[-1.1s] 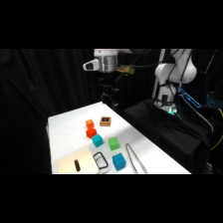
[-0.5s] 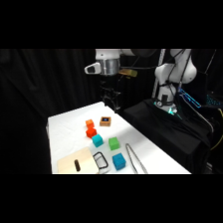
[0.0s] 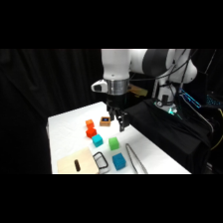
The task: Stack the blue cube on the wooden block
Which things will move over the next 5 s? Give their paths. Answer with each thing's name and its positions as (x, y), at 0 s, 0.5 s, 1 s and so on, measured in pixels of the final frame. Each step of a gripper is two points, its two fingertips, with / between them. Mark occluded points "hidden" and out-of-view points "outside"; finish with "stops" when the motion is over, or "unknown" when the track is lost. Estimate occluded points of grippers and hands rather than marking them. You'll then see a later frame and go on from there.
blue cube: (119, 161) (119, 161) (119, 161) (119, 161) (119, 161) (119, 161) (119, 160) (121, 157) (118, 147) (112, 134) (106, 121)
gripper: (112, 120)/(121, 130) (113, 134)/(121, 146) (115, 143)/(123, 157) (116, 149)/(123, 163) (115, 152)/(122, 167) (116, 154)/(122, 169) (116, 158)/(120, 167) (118, 156)/(122, 164) (118, 146)/(122, 154) (113, 132)/(116, 139) (106, 120)/(107, 125)

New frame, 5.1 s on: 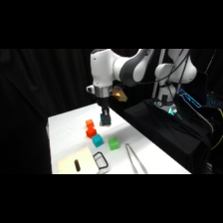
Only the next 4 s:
blue cube: (106, 119) (102, 113) (104, 110) (106, 111) (109, 114) (107, 117) (106, 119) stops
gripper: (105, 119)/(106, 124) (103, 112)/(102, 116) (105, 109)/(104, 113) (107, 110)/(106, 114) (109, 113)/(108, 116) (108, 115)/(108, 119) (106, 117)/(106, 120) (106, 117)/(105, 121) (107, 114)/(106, 121)

